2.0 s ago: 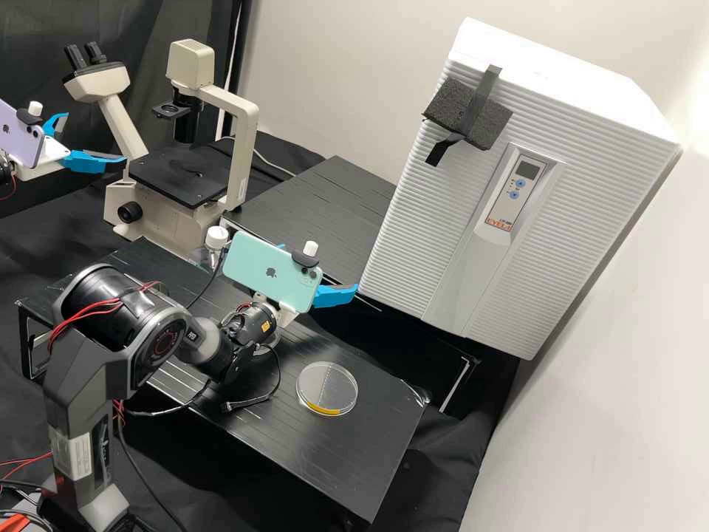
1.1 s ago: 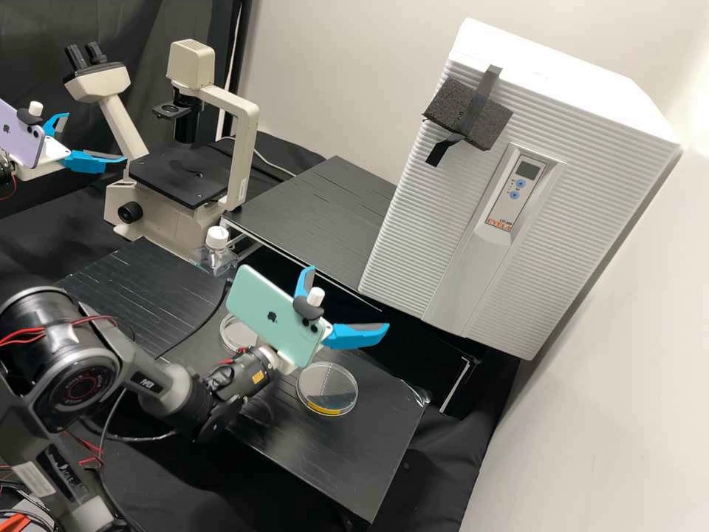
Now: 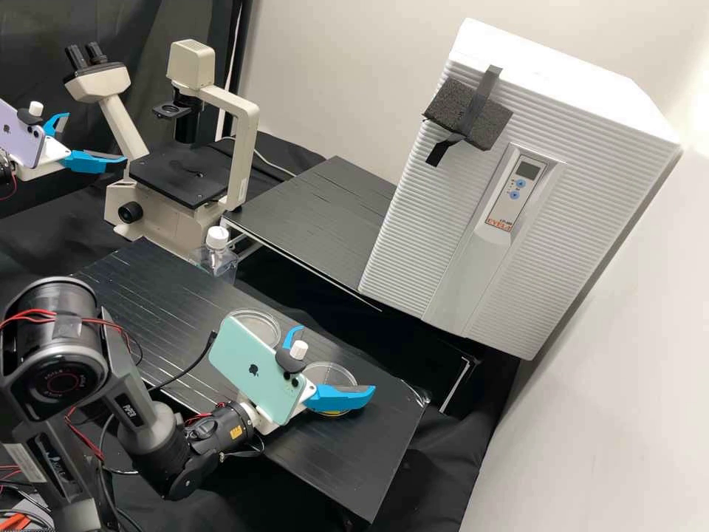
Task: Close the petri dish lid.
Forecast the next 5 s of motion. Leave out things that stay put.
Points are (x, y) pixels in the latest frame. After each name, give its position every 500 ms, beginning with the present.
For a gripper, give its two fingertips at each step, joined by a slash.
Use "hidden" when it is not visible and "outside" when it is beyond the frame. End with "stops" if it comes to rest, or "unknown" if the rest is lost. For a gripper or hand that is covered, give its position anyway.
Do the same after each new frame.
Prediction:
clear petri dish lid: (327, 388) (327, 388) (327, 388) (328, 388) (330, 388) (331, 388) (331, 387) (330, 387) (322, 372) (312, 354) (301, 336)
robot's right gripper: (364, 398)/(296, 337) (364, 400)/(296, 338) (364, 398)/(295, 337) (370, 401)/(302, 340) (374, 401)/(305, 340) (374, 407)/(305, 345) (373, 414)/(304, 351) (367, 407)/(316, 360) (367, 407)/(316, 360) (367, 405)/(316, 358) (350, 362)/(294, 317)

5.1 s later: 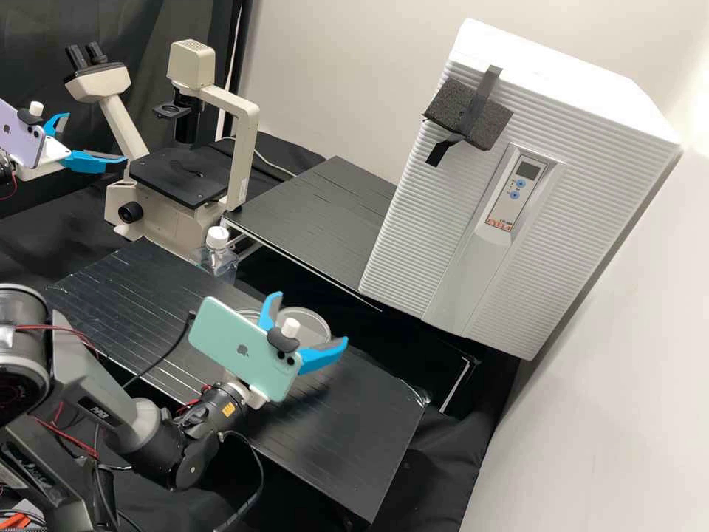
clear petri dish lid: (299, 332) (268, 324) (261, 317) (251, 319) (254, 320) (256, 321) (259, 323) (257, 327) (248, 323) (243, 321) (248, 326)
robot's right gripper: (340, 348)/(281, 306) (309, 331)/(247, 297) (301, 321)/(236, 293) (293, 319)/(228, 295) (305, 331)/(242, 304) (297, 324)/(233, 299) (297, 331)/(234, 307) (301, 332)/(237, 306) (289, 321)/(222, 298) (285, 322)/(219, 301) (303, 336)/(215, 305)

